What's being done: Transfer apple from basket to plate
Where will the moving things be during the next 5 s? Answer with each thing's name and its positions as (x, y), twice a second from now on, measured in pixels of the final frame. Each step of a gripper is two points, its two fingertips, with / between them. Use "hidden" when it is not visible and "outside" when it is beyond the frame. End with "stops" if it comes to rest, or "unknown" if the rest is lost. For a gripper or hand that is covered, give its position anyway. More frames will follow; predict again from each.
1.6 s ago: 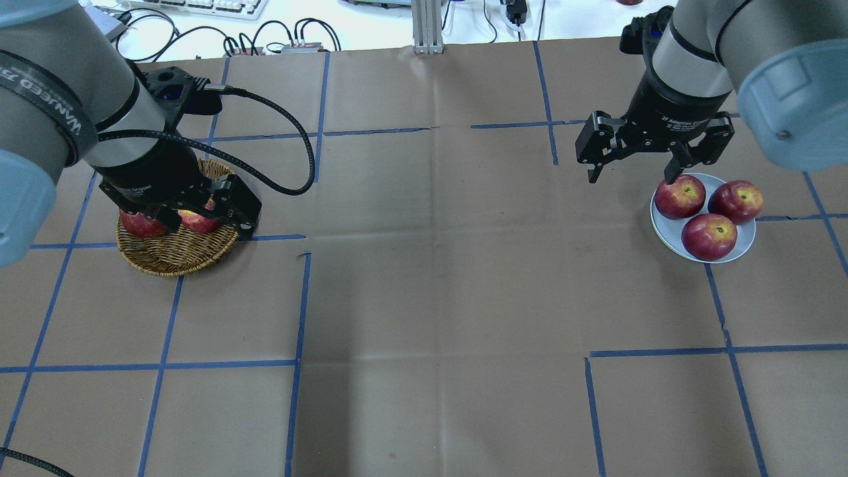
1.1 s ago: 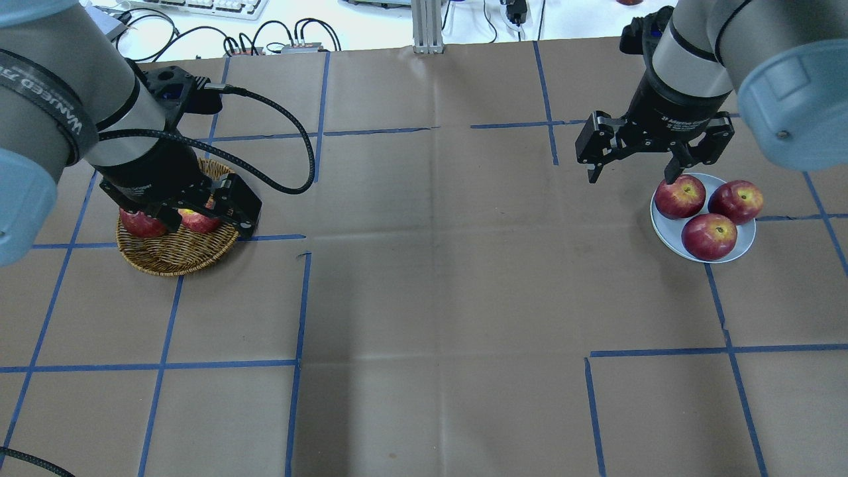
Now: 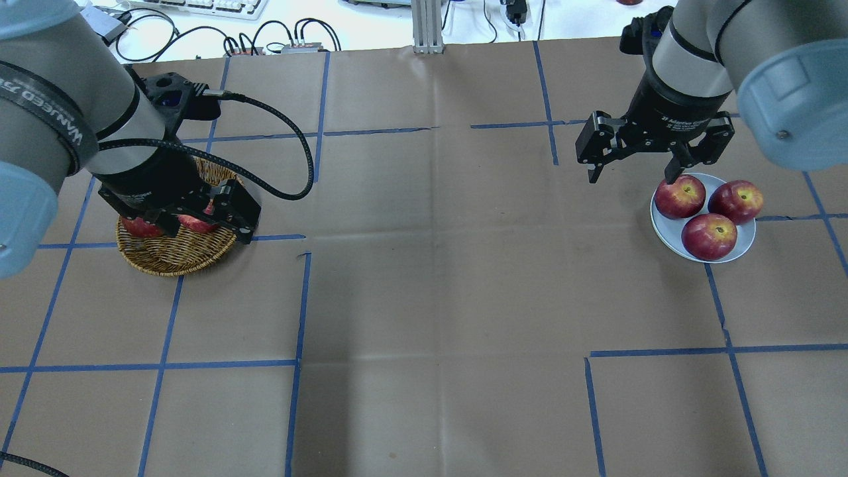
red-yellow apple: (200, 215) (200, 215) (200, 215) (200, 215) (200, 215) (199, 215) (197, 214) (195, 210) (205, 200) (316, 194) (399, 202)
robot's left gripper: (179, 232)/(246, 238) (168, 232)/(232, 237) (146, 222)/(203, 230) (155, 206)/(202, 218) (165, 197)/(207, 207) (178, 208)/(218, 217) (185, 216)/(221, 223) (189, 214)/(214, 218) (207, 203)/(235, 204) (315, 198)/(345, 196) (402, 208)/(431, 207)

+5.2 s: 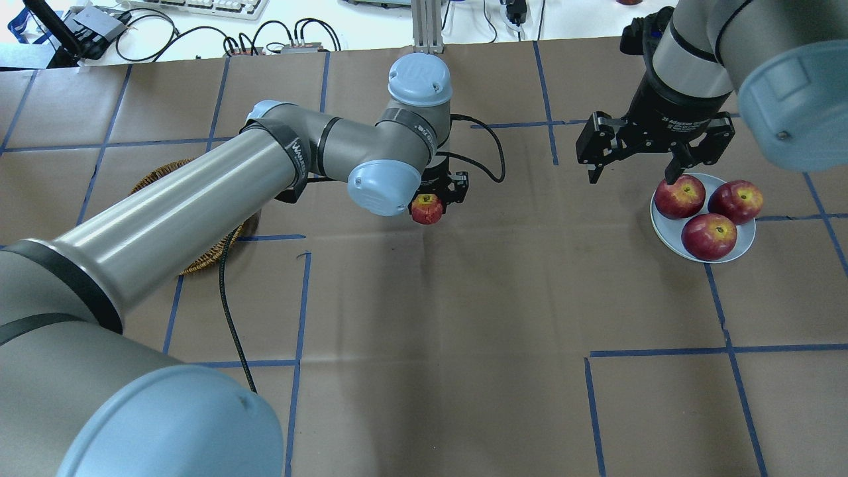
robot's left gripper: (414, 210)/(442, 209) (425, 215)/(453, 215) (423, 218)/(455, 218) (413, 200)/(460, 200) (347, 157)/(404, 159) (237, 155)/(305, 158) (209, 160)/(280, 166) (207, 160)/(278, 166) (209, 161)/(280, 166) (213, 164)/(283, 169) (215, 166)/(285, 171)
robot's right gripper: (594, 177)/(665, 179) (594, 177)/(665, 179) (594, 177)/(664, 179) (594, 178)/(664, 180) (594, 178)/(664, 180) (559, 170)/(624, 170) (459, 169)/(516, 171) (411, 178)/(461, 181) (412, 197)/(458, 200) (418, 216)/(462, 218) (421, 209)/(455, 212)

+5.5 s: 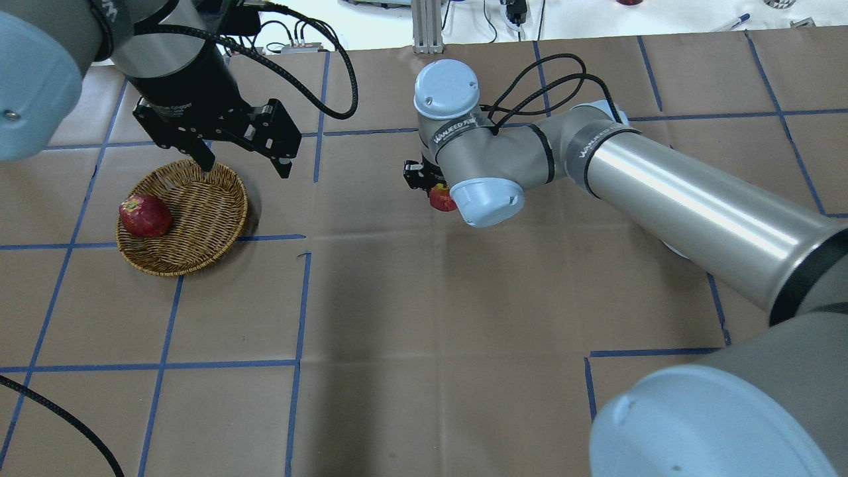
red-yellow apple: (445, 193) (549, 177) (668, 166) (722, 187) (742, 202) (738, 200) (730, 197) stops
robot's right gripper: (435, 190)/(464, 193) (527, 156)/(559, 156) (648, 165)/(682, 160) (713, 201)/(745, 196) (716, 205)/(748, 200) (713, 202)/(745, 196) (706, 199)/(743, 193) (700, 179)/(751, 169) (662, 125)/(717, 109) (608, 136)/(671, 126) (600, 146)/(668, 139)

